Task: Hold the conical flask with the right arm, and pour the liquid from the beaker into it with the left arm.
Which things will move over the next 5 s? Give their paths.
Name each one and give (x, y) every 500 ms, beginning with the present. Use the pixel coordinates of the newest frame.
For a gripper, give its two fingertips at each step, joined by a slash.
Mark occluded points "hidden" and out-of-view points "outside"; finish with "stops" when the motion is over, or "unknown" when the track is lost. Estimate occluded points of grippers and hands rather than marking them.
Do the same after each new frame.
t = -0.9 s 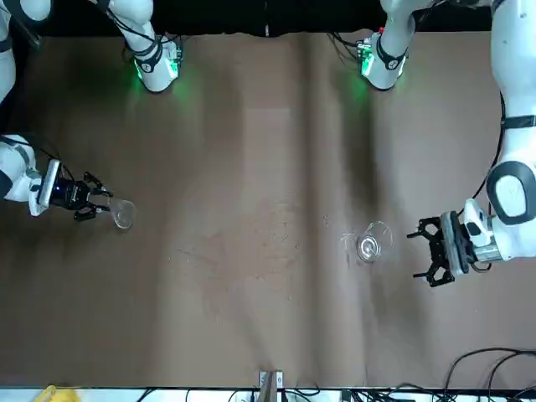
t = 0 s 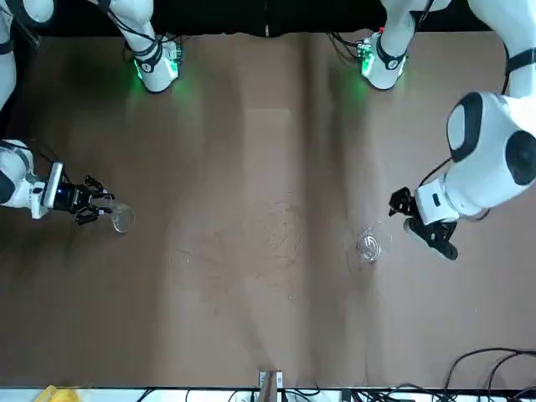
left gripper: (115, 197)/(112, 211) (115, 197)/(113, 211) (115, 197)/(113, 211) (116, 198)/(113, 211) (116, 198)/(113, 211) (116, 198)/(113, 212) (113, 196)/(108, 217) (102, 196)/(97, 223) (87, 197)/(81, 227) (77, 197)/(73, 229) (80, 194)/(77, 229)
right gripper: (390, 214)/(412, 235) (401, 186)/(428, 200) (411, 158)/(444, 164) (421, 141)/(458, 142) (428, 145)/(464, 145) stops

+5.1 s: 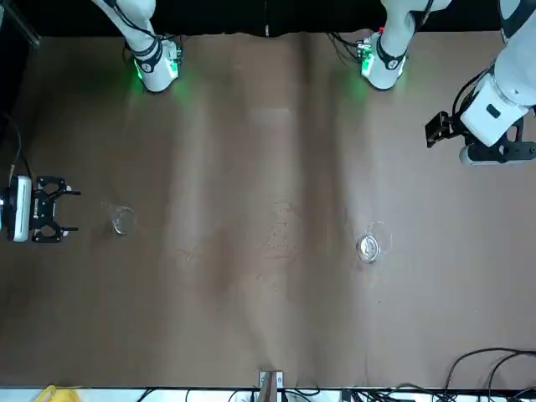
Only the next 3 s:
left gripper: (80, 193)/(79, 229) (86, 197)/(79, 231) (85, 196)/(70, 227) (71, 187)/(46, 212) (60, 179)/(33, 197) (65, 168)/(36, 182) (75, 162)/(41, 169)
right gripper: (429, 147)/(466, 147) (432, 147)/(469, 147) (435, 148)/(473, 147) (437, 148)/(474, 147) (437, 148)/(474, 147) (438, 148)/(475, 147) (441, 149)/(479, 147)

